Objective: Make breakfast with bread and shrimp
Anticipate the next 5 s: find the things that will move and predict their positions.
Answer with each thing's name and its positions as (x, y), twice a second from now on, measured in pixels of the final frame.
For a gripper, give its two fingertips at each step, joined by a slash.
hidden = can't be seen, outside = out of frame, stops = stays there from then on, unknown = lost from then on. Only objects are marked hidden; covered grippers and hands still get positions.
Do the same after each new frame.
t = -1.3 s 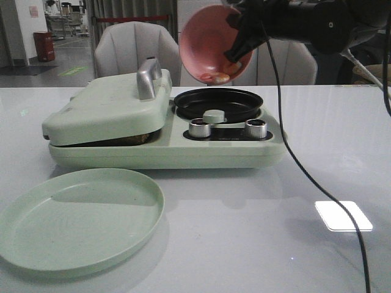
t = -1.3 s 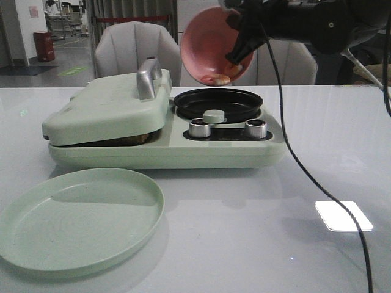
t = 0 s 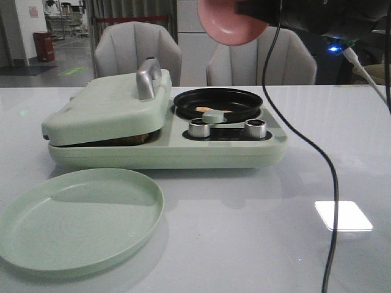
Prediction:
pink bowl: (233, 14) (272, 32) (325, 113) (347, 148) (352, 154) stops
robot's right gripper: (263, 2)/(272, 2) (296, 38)/(305, 41) (367, 109)/(379, 110) (382, 146)/outside (382, 92)/outside outside outside outside outside stops

